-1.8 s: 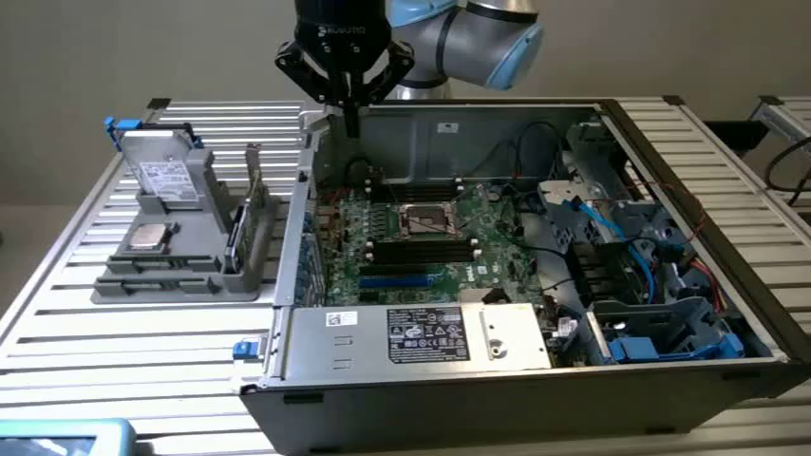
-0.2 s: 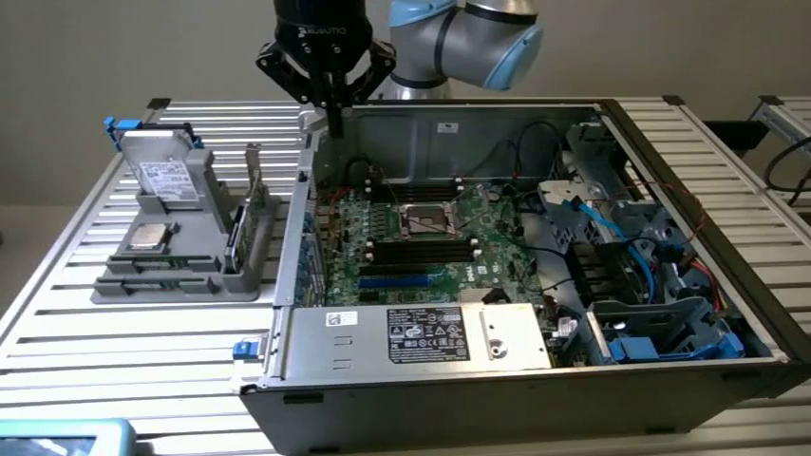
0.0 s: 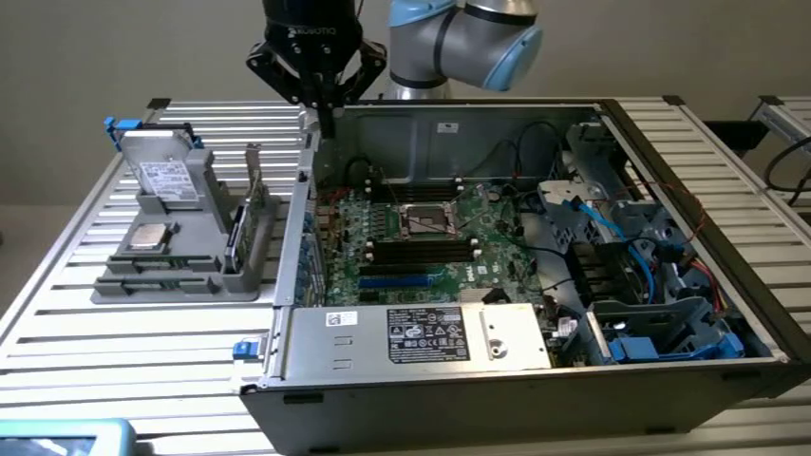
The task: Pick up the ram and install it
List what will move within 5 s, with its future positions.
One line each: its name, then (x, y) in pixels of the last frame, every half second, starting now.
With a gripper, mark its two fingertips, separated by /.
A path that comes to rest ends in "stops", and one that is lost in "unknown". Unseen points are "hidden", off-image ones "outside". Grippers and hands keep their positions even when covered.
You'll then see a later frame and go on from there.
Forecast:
gripper: (332, 134)/(332, 134) (311, 135)/(310, 135) (290, 137)/(289, 137) (268, 141)/(268, 141) (248, 146)/(247, 146) (234, 150)/(234, 150) (227, 154)/(226, 154) (216, 159)/(215, 159) (198, 165)/(197, 165) (179, 171)/(179, 171) (161, 177)/(160, 177)

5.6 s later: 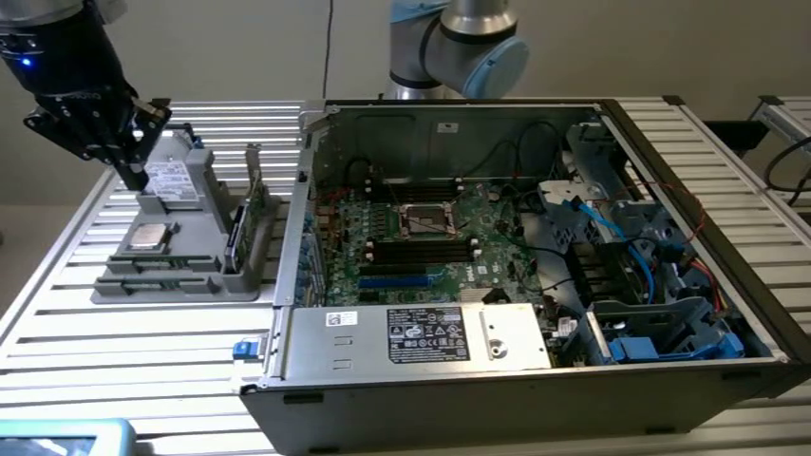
gripper: (141, 186)/(140, 186) (134, 193)/(134, 193) (134, 201)/(133, 201) (136, 207)/(136, 207) stops

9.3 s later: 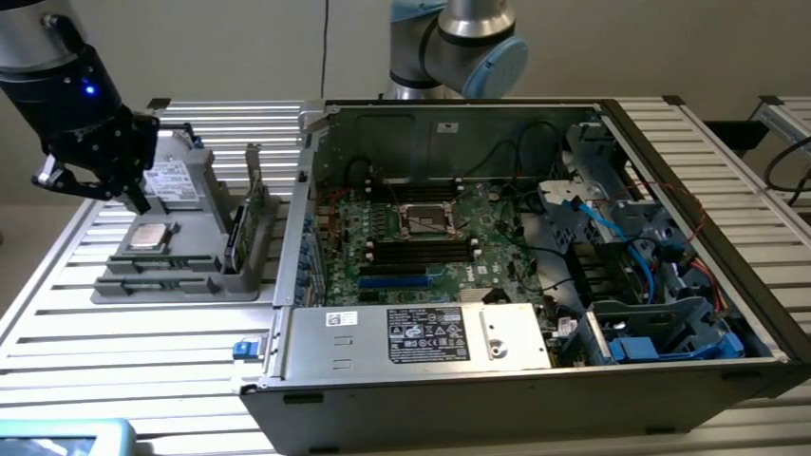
gripper: (140, 210)/(139, 210) (140, 210)/(140, 210) (140, 210)/(140, 210) (140, 211)/(140, 211) (141, 211)/(141, 211) (141, 211)/(140, 212) (140, 211)/(140, 212) (142, 206)/(135, 219) (140, 206)/(129, 227) (138, 212)/(127, 232) (141, 216)/(129, 236)

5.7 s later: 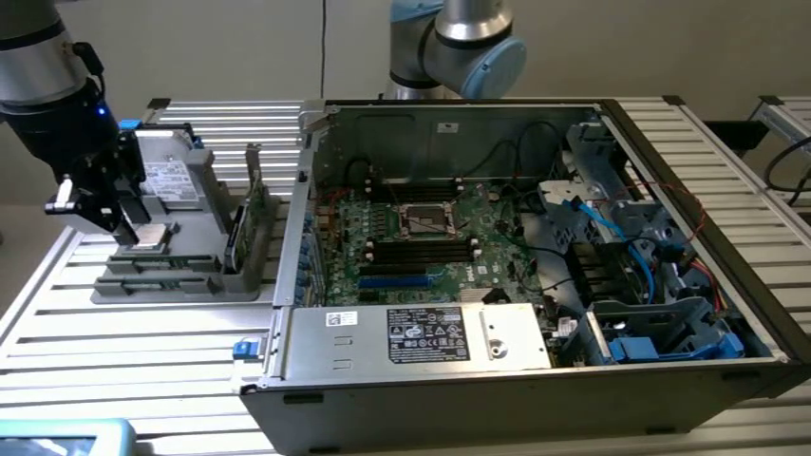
gripper: (141, 223)/(130, 243) (144, 228)/(133, 248) (152, 234)/(142, 254) (154, 240)/(144, 260) (155, 249)/(145, 270) (158, 254)/(148, 275) (161, 259)/(151, 279) (164, 263)/(154, 284) (166, 268)/(157, 288) stops

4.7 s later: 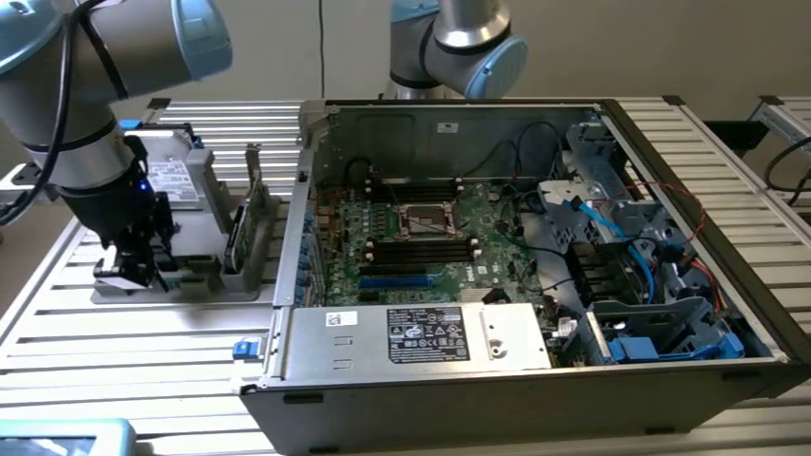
green RAM stick: (156, 286) (156, 286) (155, 285) (152, 281) (150, 278) (147, 275) (144, 271) (137, 261) (129, 251) (123, 239) (119, 229)
gripper: (168, 272)/(159, 292) (169, 273)/(160, 293) (170, 273)/(161, 294) (169, 276)/(162, 293) (165, 280)/(164, 284) (160, 275)/(160, 276) (157, 269)/(156, 270) (151, 260)/(151, 262) (143, 249)/(143, 250) (135, 237)/(134, 238) (136, 223)/(135, 225)

